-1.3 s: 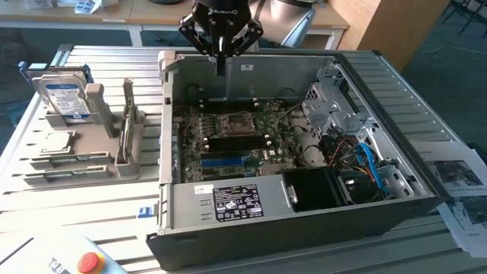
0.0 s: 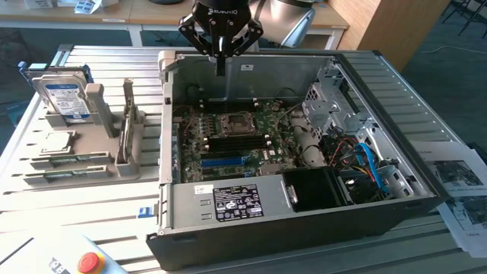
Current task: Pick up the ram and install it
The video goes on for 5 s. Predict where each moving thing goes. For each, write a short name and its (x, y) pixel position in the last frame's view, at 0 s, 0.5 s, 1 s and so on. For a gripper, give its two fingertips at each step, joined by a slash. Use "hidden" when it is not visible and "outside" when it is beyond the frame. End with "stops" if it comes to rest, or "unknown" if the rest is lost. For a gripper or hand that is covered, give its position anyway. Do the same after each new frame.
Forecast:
gripper: (219, 73)/(219, 73) (219, 73)/(219, 73) (218, 73)/(217, 73) (211, 73)/(211, 73) (204, 73)/(204, 73) (198, 73)/(198, 73) (194, 73)/(194, 73) (187, 73)/(187, 73) (179, 73)/(179, 73) (172, 73)/(172, 73) (164, 73)/(164, 73)

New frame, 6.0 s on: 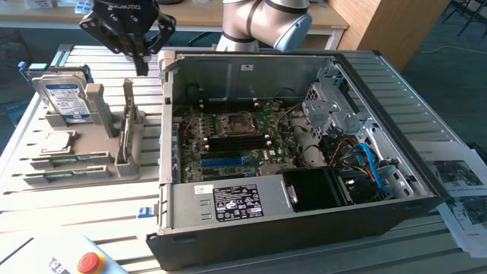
gripper: (142, 73)/(142, 73) (131, 73)/(130, 73) (118, 73)/(118, 73) (106, 73)/(106, 73) (96, 73)/(96, 73) (86, 73)/(86, 73) (76, 73)/(75, 73) (66, 73)/(66, 73) (58, 74)/(58, 74) stops

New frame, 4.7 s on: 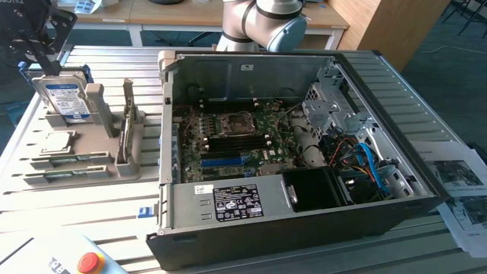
gripper: (57, 74)/(57, 74) (58, 72)/(58, 72) (59, 70)/(59, 70) (57, 70)/(57, 70) (52, 70)/(52, 70) (51, 70)/(51, 70) (52, 67)/(52, 67) (54, 64)/(53, 64) stops

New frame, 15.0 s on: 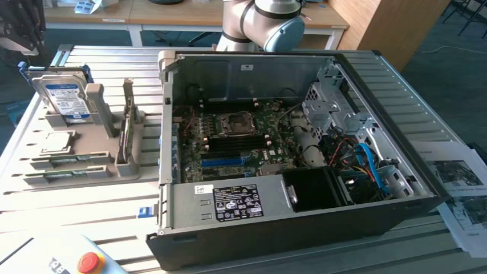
gripper: (45, 66)/(45, 66) (45, 66)/(45, 66) (45, 66)/(45, 67) (43, 70)/(43, 70) (41, 74)/(41, 74) (40, 77)/(40, 77) (40, 77)/(40, 77) (42, 81)/(42, 81) (44, 85)/(44, 85) (46, 89)/(46, 90) (48, 94)/(48, 94)

